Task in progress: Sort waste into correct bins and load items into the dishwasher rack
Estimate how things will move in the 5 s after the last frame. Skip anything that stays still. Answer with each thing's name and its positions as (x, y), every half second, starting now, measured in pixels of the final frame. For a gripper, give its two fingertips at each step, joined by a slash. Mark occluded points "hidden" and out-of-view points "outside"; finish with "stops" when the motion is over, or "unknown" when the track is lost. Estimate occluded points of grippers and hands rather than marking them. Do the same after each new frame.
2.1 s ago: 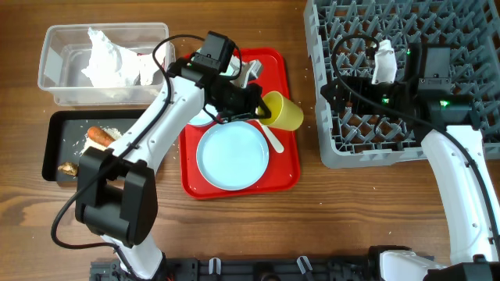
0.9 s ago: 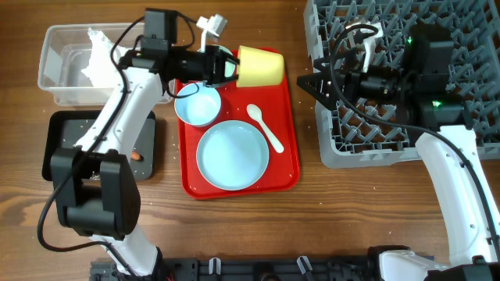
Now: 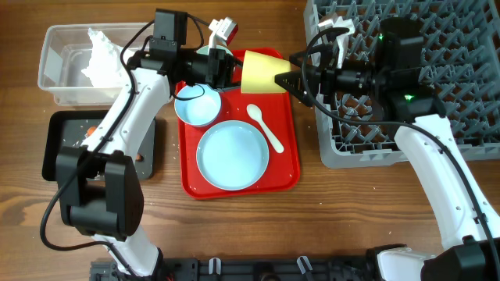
yellow cup: (265, 73) (263, 73) (262, 74) (289, 69) (345, 87) (373, 112) (378, 127) (379, 130) (374, 137) stops
robot's left gripper: (262, 78)/(262, 78) (261, 78)/(261, 78) (261, 77)/(261, 77) (261, 76)/(263, 72) (251, 77)/(263, 71) (242, 82)/(258, 75) (236, 89)/(255, 82) (235, 89)/(254, 82) (235, 91)/(255, 85) (220, 99)/(246, 96) (203, 96)/(231, 99)
robot's right gripper: (276, 79)/(290, 59) (263, 83)/(273, 65) (264, 84)/(273, 70) (289, 74)/(299, 66) (345, 85)/(368, 91) (367, 112)/(394, 118) (378, 117)/(404, 125) (372, 119)/(402, 129) (368, 98)/(400, 110) (333, 86)/(367, 91) (323, 79)/(355, 82)

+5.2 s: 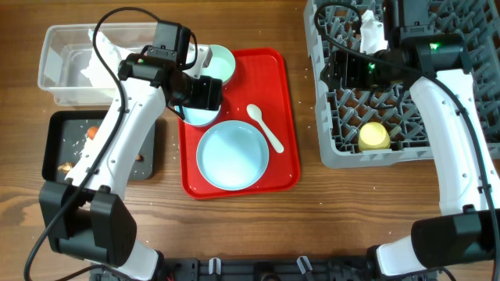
light blue bowl: (198, 105) (198, 105) (198, 105) (198, 105) (198, 105) (200, 106) (204, 108) (218, 91) hidden hidden hidden
robot's left gripper: (192, 95)/(222, 99) (196, 98)/(225, 104) (203, 99)/(226, 103) (189, 95)/(211, 96) (117, 94)/(144, 77) (100, 101)/(132, 76) stops
robot's right gripper: (322, 75)/(354, 78) (322, 70)/(353, 72) (321, 66)/(352, 68) (269, 66)/(297, 66) (221, 89)/(243, 88) (214, 102)/(226, 101) (222, 108)/(222, 108) (234, 93)/(235, 93) (303, 57)/(303, 57) (370, 9)/(370, 9) (385, 4)/(385, 4)

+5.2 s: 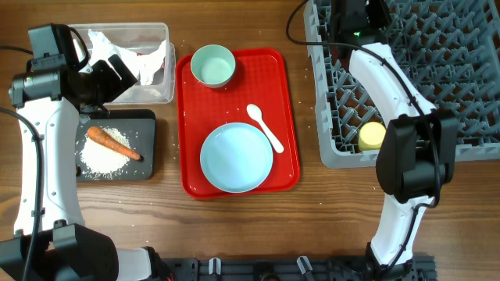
light blue bowl: hidden (361, 16) (355, 20) (339, 44) hidden hidden (334, 49) (334, 49) (334, 49) (334, 49) hidden
pale green bowl: (213, 66) (213, 66) (213, 66) (213, 66) (213, 66) (213, 66) (213, 66) (213, 66) (213, 66) (234, 68) (319, 51)
robot's right gripper: (383, 3)/(383, 3) (377, 5)/(377, 5) (356, 19)/(366, 10) (325, 27)/(347, 6) (314, 10)/outside (258, 36)/(296, 31) (244, 43)/(277, 38) (226, 71)/(248, 69) (231, 67)/(239, 68) (242, 73)/(242, 73) (361, 54)/(362, 54)

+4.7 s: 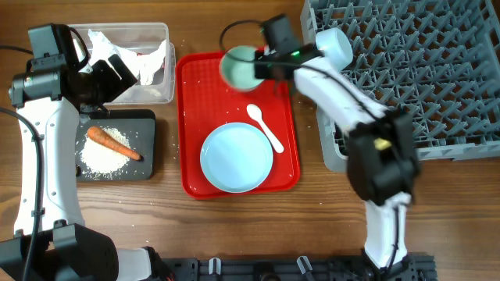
pale green bowl: (242, 69) (319, 51) hidden hidden (373, 74) (365, 75) (365, 75) hidden hidden hidden hidden
robot's right gripper: (268, 63)/(268, 63) (408, 72)/(409, 72) (413, 56)/(413, 56) (390, 64)/(390, 64) (384, 65)/(384, 65) (364, 66)/(364, 65) (377, 59)/(378, 58) (366, 64)/(367, 63) (322, 95)/(340, 60) (309, 81)/(336, 47) (271, 96)/(298, 63)

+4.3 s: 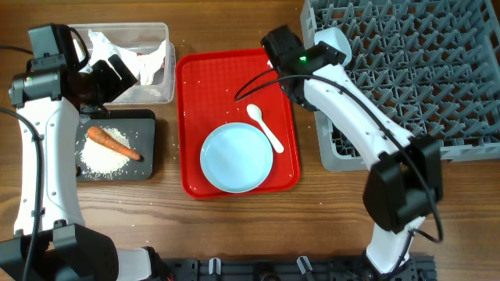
light blue plate: (236, 158) (236, 158) (236, 158) (236, 158) (236, 158) (237, 158) (240, 158) (252, 125) (325, 41) (390, 16) (377, 32)
robot's right gripper: (316, 92)/(336, 57) (290, 87)/(319, 53) (256, 94)/(288, 68) (232, 90)/(262, 66) (261, 151)/(280, 147) (270, 158)/(278, 157) (274, 158)/(275, 158) (276, 134)/(277, 133) (376, 31)/(377, 31) (454, 4)/(455, 4) (402, 28)/(422, 19)

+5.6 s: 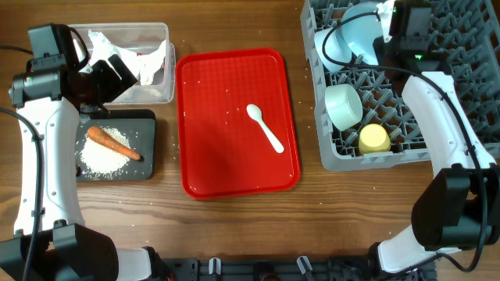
light blue plate: (366, 37) (365, 42) (372, 25) (378, 33) (385, 76) (391, 75) stops
robot's right gripper: (391, 46)/(413, 39) (390, 62)/(392, 62) (396, 50)/(400, 50) (399, 62)/(403, 62) (375, 60)/(412, 61) (382, 15)/(431, 11) (270, 76)/(306, 60) (254, 85)/(284, 70) (256, 103)/(279, 90) (250, 118)/(268, 106) (248, 120)/(254, 115)

